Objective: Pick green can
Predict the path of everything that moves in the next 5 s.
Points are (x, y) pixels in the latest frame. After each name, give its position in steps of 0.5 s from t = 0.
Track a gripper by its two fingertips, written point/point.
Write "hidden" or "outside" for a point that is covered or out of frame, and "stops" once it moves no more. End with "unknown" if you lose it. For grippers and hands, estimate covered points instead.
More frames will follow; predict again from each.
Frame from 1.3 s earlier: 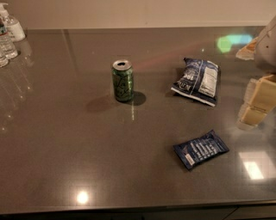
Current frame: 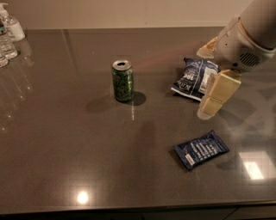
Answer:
green soda can: (123, 81) (123, 81) (123, 81) (123, 81) (123, 81) (123, 81) (123, 81) (122, 82) (123, 73) (125, 58) (126, 44)
robot gripper: (204, 116)/(198, 54) (181, 108)/(181, 52) (161, 100)/(166, 49) (146, 99)/(155, 53) (132, 99)/(144, 57) (119, 99)/(133, 61) (113, 95)/(124, 64) (113, 89)/(121, 69) (115, 78)/(121, 61) (116, 64)/(123, 47) (118, 50)/(124, 32)

